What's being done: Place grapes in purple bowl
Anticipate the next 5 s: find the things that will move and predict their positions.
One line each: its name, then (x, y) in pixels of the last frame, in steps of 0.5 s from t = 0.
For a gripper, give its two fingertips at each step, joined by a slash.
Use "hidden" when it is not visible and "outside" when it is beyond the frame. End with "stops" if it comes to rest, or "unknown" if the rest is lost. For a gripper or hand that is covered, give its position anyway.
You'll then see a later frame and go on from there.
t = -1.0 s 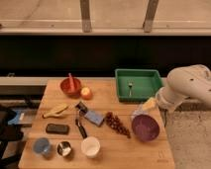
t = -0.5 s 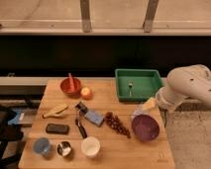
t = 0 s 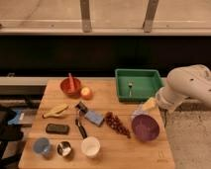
bunch of red grapes: (117, 125) (117, 125) (117, 125) (117, 125) (117, 125) (117, 125) (118, 125) (119, 125) (120, 125) (118, 117) (123, 104)
robot's right gripper: (145, 110)/(170, 110) (145, 110)/(170, 110) (145, 110)/(170, 110) (132, 109)/(156, 106) (115, 118)/(135, 110) (107, 125)/(126, 115) (107, 123)/(124, 114) (110, 126)/(124, 119) (118, 121)/(122, 119) (120, 113)/(121, 113) (126, 100)/(127, 100)

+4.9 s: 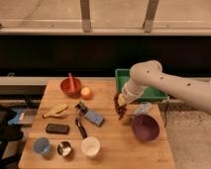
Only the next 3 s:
bunch of red grapes: (120, 106) (136, 94) (141, 103) (147, 112) (150, 121) (149, 127) (149, 128)
robot's right gripper: (124, 103)/(125, 103) (140, 93)/(142, 92) (150, 99)/(151, 99) (155, 108)/(156, 109) (153, 119)/(157, 120) (146, 121)/(162, 126) (145, 120)/(163, 126)

